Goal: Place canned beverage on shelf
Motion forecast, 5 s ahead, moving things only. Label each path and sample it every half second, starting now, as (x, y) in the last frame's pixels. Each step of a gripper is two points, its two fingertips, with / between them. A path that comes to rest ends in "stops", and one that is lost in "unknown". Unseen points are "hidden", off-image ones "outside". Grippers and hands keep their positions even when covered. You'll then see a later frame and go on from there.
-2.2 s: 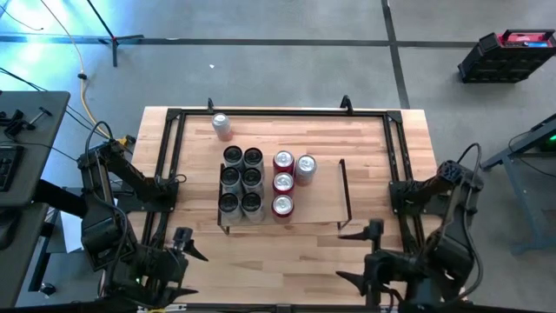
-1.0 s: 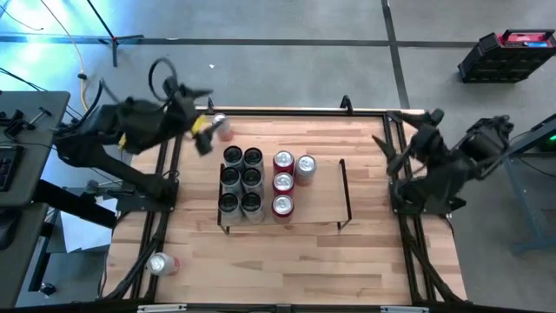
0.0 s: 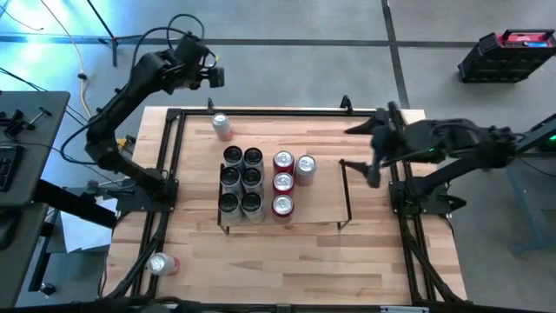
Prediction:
silver and red beverage can: (222, 127) (222, 127) (222, 127) (223, 128) (223, 127) (222, 125) (214, 102) (221, 88) (240, 104) (238, 111) (235, 131)
robot's left gripper: (194, 79)/(214, 79) (204, 81)/(223, 86) (213, 106)/(230, 110) (214, 118)/(231, 121) (214, 125)/(231, 129) (219, 123)/(232, 127) (208, 102)/(220, 110) (205, 69)/(215, 83) (254, 97)/(258, 117) (240, 100)/(243, 122) (238, 118)/(238, 142)
robot's right gripper: (339, 160)/(343, 133) (330, 131)/(341, 110) (328, 102)/(345, 90) (315, 99)/(330, 86) (313, 99)/(328, 88) (313, 100)/(329, 89) (313, 107)/(326, 89) (302, 114)/(308, 89) (311, 139)/(312, 109) (311, 174)/(314, 150) (308, 178)/(312, 153)

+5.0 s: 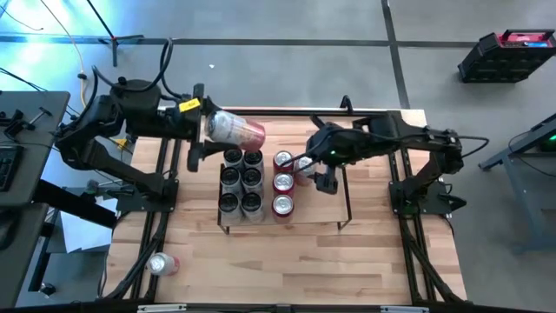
silver and red beverage can: (235, 131) (235, 131) (235, 131) (235, 132) (234, 133) (234, 133) (233, 138) (230, 147) (228, 155) stops
robot's left gripper: (238, 118)/(238, 142) (238, 120)/(238, 143) (237, 120)/(238, 143) (237, 121)/(238, 144) (237, 123)/(236, 147) (237, 123)/(236, 147) (236, 123)/(236, 146) (234, 131)/(233, 154) (232, 144)/(229, 168) stops
robot's right gripper: (308, 178)/(312, 153) (304, 186)/(306, 162) (312, 185)/(314, 161) (302, 186)/(304, 162) (311, 188)/(312, 164) (312, 190)/(314, 166) (284, 191)/(285, 166) (281, 203)/(283, 177) stops

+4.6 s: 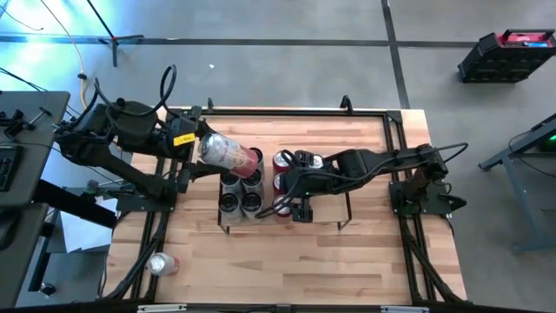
silver and red beverage can: (228, 155) (228, 155) (258, 166) (268, 173) (278, 179) (276, 177) (278, 167) (321, 164) (332, 195) (327, 206) (323, 211)
robot's left gripper: (232, 144)/(230, 167) (233, 144)/(230, 167) (259, 153)/(258, 177) (270, 153)/(266, 177) (283, 165)/(277, 188) (285, 168)/(278, 192) (270, 145)/(267, 177) (232, 134)/(231, 166) (264, 139)/(264, 172) (282, 149)/(285, 179) (275, 145)/(281, 174)
robot's right gripper: (284, 203)/(285, 178) (281, 197)/(285, 171) (285, 179)/(289, 150) (285, 179)/(285, 151) (282, 199)/(275, 174) (281, 202)/(274, 181) (280, 188)/(278, 167) (314, 180)/(321, 158) (317, 207)/(325, 189) (313, 224)/(317, 205) (315, 223)/(319, 205)

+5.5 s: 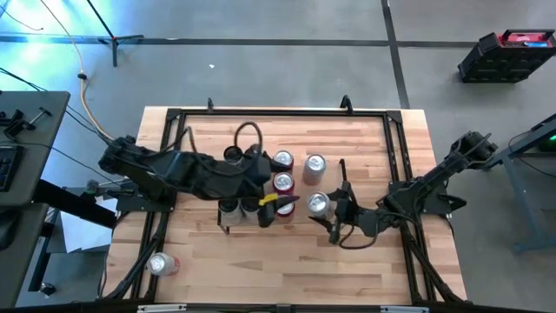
robot's left gripper: (292, 168)/(298, 196) (295, 174)/(303, 200) (306, 196)/(309, 221) (312, 198)/(314, 222) (312, 199)/(314, 223) (315, 199)/(316, 223) (313, 195)/(314, 218) (316, 198)/(317, 221) (316, 199)/(317, 222) (321, 199)/(321, 222) (317, 185)/(318, 211)
robot's right gripper: (309, 216)/(314, 198) (305, 214)/(310, 196) (305, 214)/(310, 197) (304, 216)/(308, 199) (304, 217)/(307, 198) (303, 215)/(307, 197) (302, 215)/(306, 197) (303, 214)/(306, 196) (302, 217)/(307, 194) (306, 217)/(310, 193) (315, 213)/(320, 188)

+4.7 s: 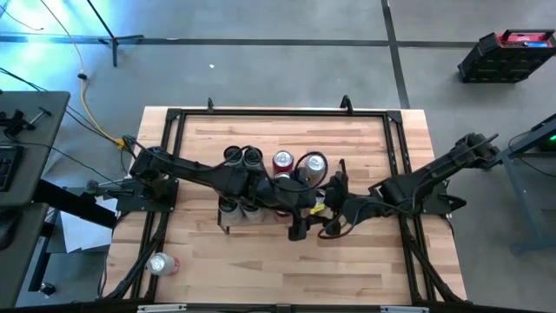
robot's left gripper: (323, 197)/(324, 221) (308, 174)/(310, 200) (289, 156)/(291, 184) (281, 162)/(282, 189) (272, 163)/(272, 192) (271, 158)/(274, 186) (270, 152)/(275, 179) (271, 148)/(277, 175) (271, 151)/(276, 178) (270, 154)/(275, 182) (268, 158)/(272, 185)
robot's right gripper: (308, 215)/(313, 191) (317, 215)/(322, 190) (323, 213)/(332, 190) (317, 215)/(323, 190) (316, 196)/(317, 169) (306, 196)/(307, 170) (313, 182)/(319, 156) (315, 161)/(325, 139) (316, 165)/(326, 143) (316, 163)/(326, 140) (321, 190)/(323, 163)

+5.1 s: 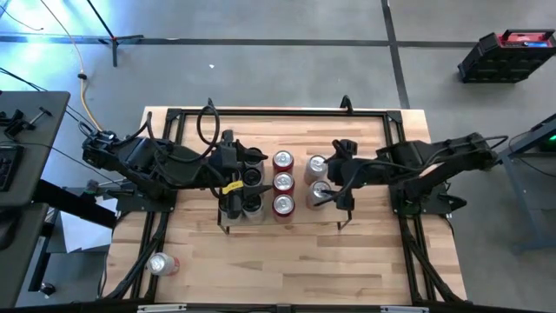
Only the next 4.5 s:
robot's left gripper: (268, 158)/(272, 185) (269, 158)/(273, 186) (268, 169)/(270, 196) (262, 176)/(265, 202) (258, 195)/(258, 221) (255, 202)/(254, 230) (228, 199)/(225, 225) (181, 230)/(185, 252) (154, 243)/(161, 265) (151, 254)/(151, 279)
robot's right gripper: (321, 189)/(323, 163) (323, 181)/(326, 156) (319, 184)/(322, 158) (319, 178)/(323, 153) (316, 182)/(319, 156) (314, 181)/(318, 155) (314, 162)/(321, 135) (326, 148)/(336, 119) (326, 144)/(337, 116) (330, 161)/(338, 132)

